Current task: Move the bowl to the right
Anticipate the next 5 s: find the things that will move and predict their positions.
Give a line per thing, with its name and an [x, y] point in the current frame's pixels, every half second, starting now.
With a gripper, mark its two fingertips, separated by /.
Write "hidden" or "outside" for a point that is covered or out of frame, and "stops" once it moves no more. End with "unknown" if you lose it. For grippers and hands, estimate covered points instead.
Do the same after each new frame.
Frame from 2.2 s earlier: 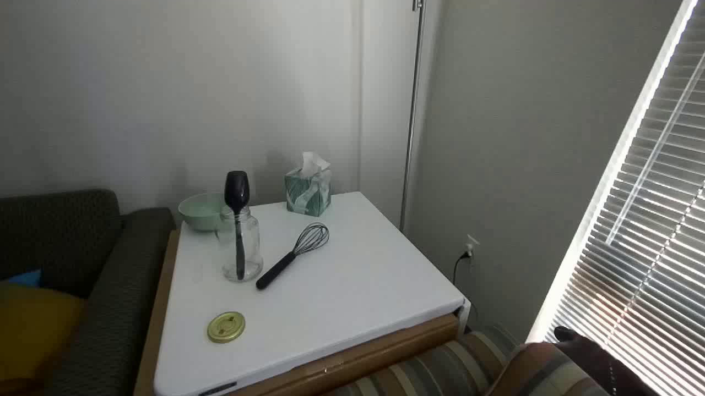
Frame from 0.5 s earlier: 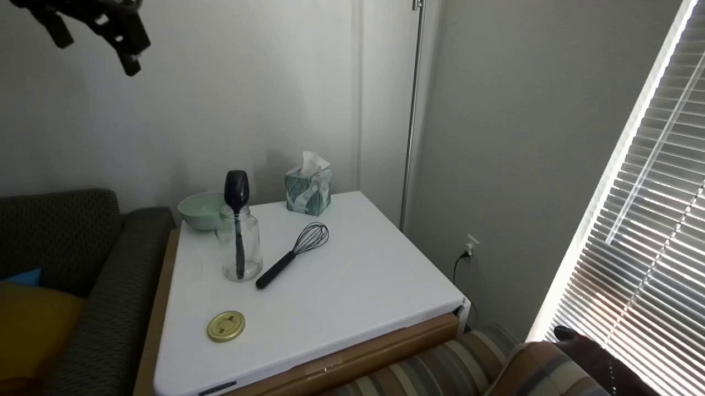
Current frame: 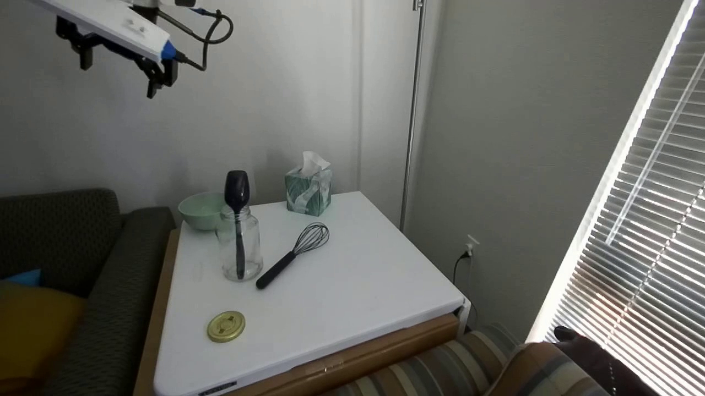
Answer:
gripper: [153, 95]/[94, 71] [156, 101]/[100, 78] [150, 143]/[94, 132] [181, 169]/[133, 166] [186, 180]/[144, 178] [179, 197]/[139, 201] [182, 197]/[145, 202] [190, 198]/[154, 204] stops

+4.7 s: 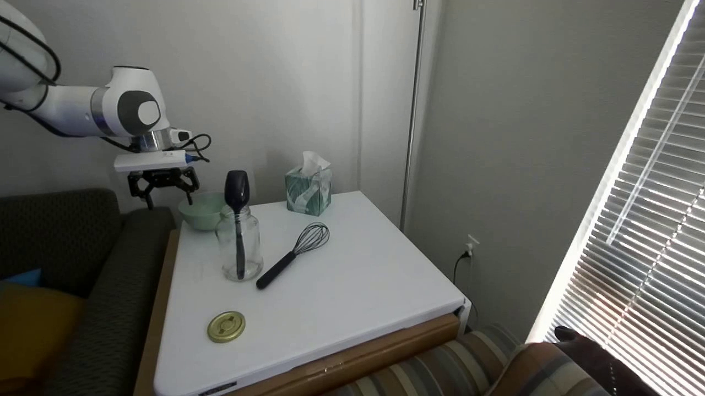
light green bowl: [205, 211] [205, 211] [205, 211] [210, 213] [215, 215] [229, 209] [233, 203] [238, 183] [237, 160] [240, 140] [263, 137]
gripper: [191, 202]/[155, 207] [190, 203]/[155, 207] [204, 212]/[170, 221] [217, 229]/[185, 238] [211, 229]/[197, 233] [212, 221]/[208, 223] [214, 215]/[210, 217] [220, 195]/[216, 196] [222, 171]/[218, 173] [223, 150]/[219, 152] [230, 137]/[225, 139]

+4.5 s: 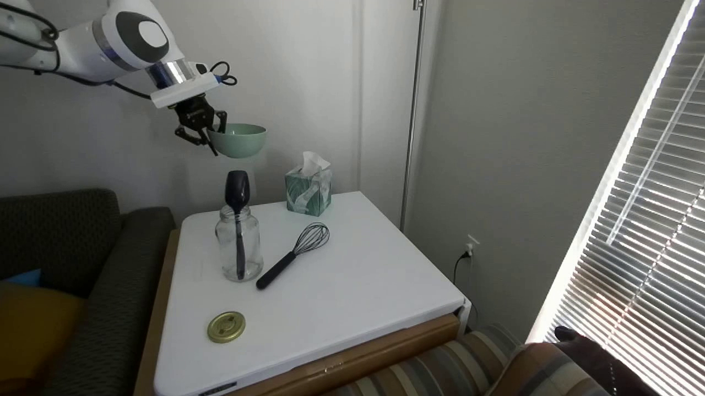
light green bowl: [238, 140] [262, 137] [286, 134] [314, 139] [341, 170] [348, 200] [352, 217] [364, 241] [375, 266] [379, 278] [378, 282]
gripper: [223, 152]/[219, 154] [229, 138]/[224, 140] [256, 136]/[251, 138] [299, 148]/[294, 150] [321, 182]/[316, 183] [323, 201]/[318, 202] [333, 231]/[329, 231] [355, 253]/[350, 253] [361, 275]/[357, 274] [361, 286]/[354, 285] [367, 279]/[345, 277]

